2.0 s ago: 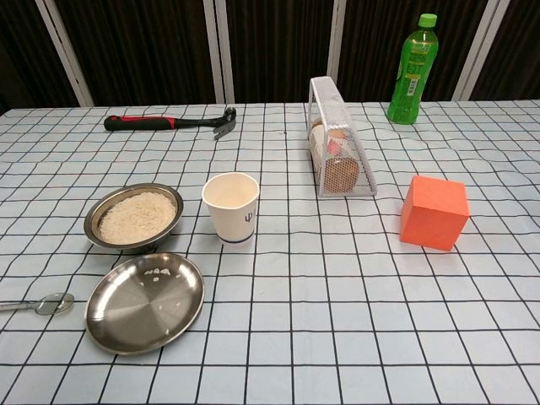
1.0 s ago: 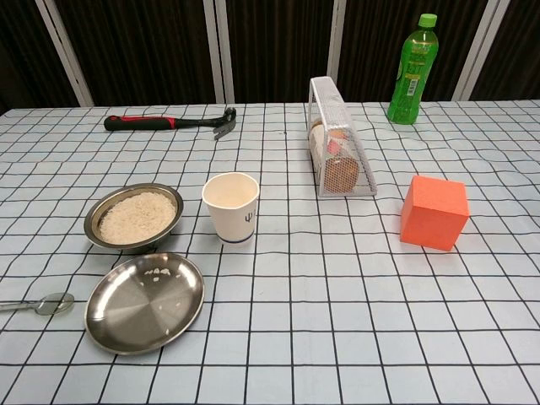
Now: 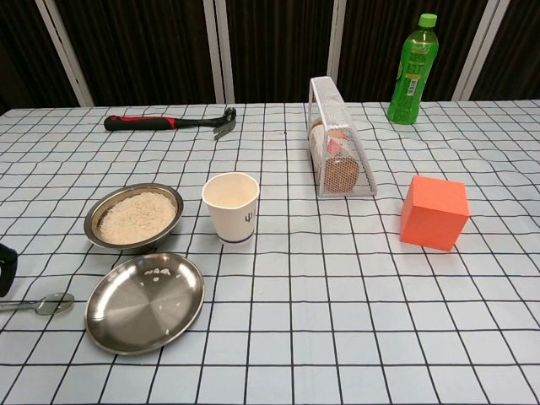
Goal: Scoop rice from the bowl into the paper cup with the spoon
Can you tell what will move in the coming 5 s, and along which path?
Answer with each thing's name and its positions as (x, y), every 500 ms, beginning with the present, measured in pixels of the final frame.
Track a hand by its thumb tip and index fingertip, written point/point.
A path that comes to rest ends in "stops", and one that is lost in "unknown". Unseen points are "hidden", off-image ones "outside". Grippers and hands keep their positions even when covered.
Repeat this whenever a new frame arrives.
clear plastic spoon: (24, 305) (24, 305) (23, 308) (21, 293) (25, 249) (39, 189) (68, 175) (86, 176) (107, 181) (120, 199) (121, 215)
silver robot hand: (0, 319)/(2, 294) (0, 314)/(0, 299) (0, 316)/(0, 303) (0, 299)/(0, 287) (0, 247)/(3, 236) (2, 177)/(9, 172) (35, 158)/(44, 153) (59, 154)/(67, 151) (83, 156)/(91, 152) (101, 173)/(112, 170) (100, 201)/(110, 197)

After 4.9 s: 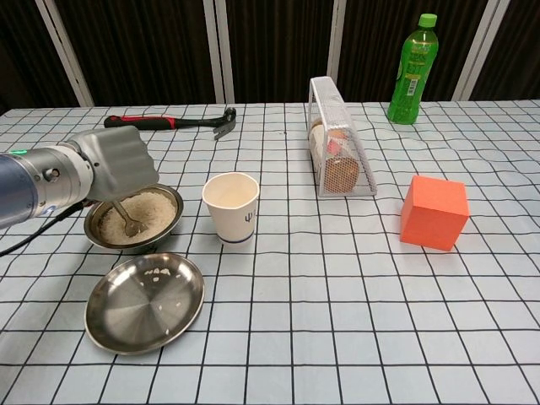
clear plastic spoon: (123, 212) (114, 225) (106, 221) (109, 210) (104, 200) (107, 192) (123, 178) (171, 164) (200, 159) (208, 159) (211, 156)
metal bowl of rice: (134, 218) (130, 219) (124, 222) stops
silver robot hand: (103, 194)/(114, 191) (90, 219)/(100, 213) (79, 209)/(87, 204) (79, 199)/(88, 193) (74, 192)/(81, 185) (77, 184)/(84, 178) (93, 172)/(100, 165) (140, 156)/(147, 150) (170, 143)/(177, 137) (180, 136)/(188, 131) (192, 127)/(201, 123)

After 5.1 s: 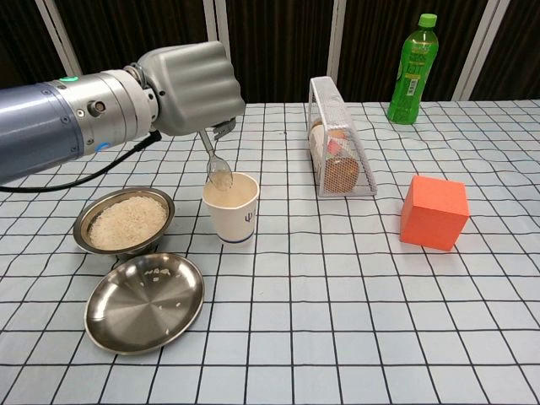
clear plastic spoon: (212, 155) (216, 154) (230, 148) (219, 152) (222, 155) (195, 142) (109, 199) (86, 255) (108, 282) (127, 289) (127, 289)
silver robot hand: (195, 125)/(204, 121) (208, 122)/(216, 118) (226, 118)/(235, 114) (219, 123)/(228, 119) (220, 125)/(229, 121) (172, 112)/(183, 106) (77, 189)/(85, 182) (51, 250)/(60, 241) (73, 278)/(82, 268) (73, 291)/(90, 259) (6, 224)/(14, 175)

